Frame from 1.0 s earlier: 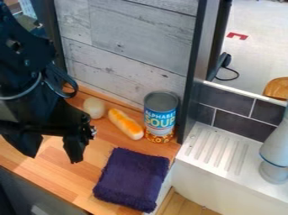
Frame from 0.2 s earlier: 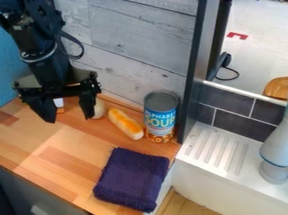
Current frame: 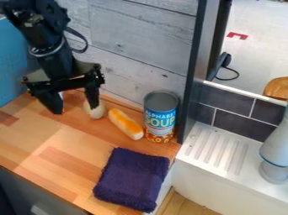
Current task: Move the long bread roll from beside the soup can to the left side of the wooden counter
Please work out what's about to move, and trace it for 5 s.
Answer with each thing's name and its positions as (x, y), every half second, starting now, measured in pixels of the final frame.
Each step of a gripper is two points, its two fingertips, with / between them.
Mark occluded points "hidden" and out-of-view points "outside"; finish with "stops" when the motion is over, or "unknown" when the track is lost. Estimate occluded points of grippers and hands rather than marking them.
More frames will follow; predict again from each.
long bread roll: (126, 124) (126, 124) (126, 124) (126, 124) (126, 124) (127, 124) (128, 120) (129, 109) (97, 91) (43, 91) (10, 108)
black robot gripper: (58, 114)/(94, 109) (76, 108)/(106, 99) (93, 112)/(119, 101) (102, 118)/(126, 107) (108, 122)/(131, 111) (114, 126)/(136, 114) (117, 123)/(138, 112) (117, 112)/(136, 103) (83, 96)/(107, 87) (28, 93)/(56, 88) (0, 107)/(24, 105)

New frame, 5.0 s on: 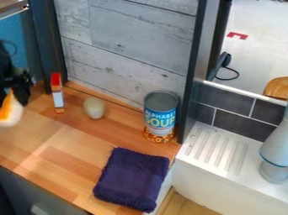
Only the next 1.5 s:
long bread roll: (10, 108) (19, 130) (22, 132) (24, 135)
black robot gripper: (0, 107)/(24, 105) (9, 126)/(33, 126) (11, 129)/(35, 127) (12, 131)/(37, 129)

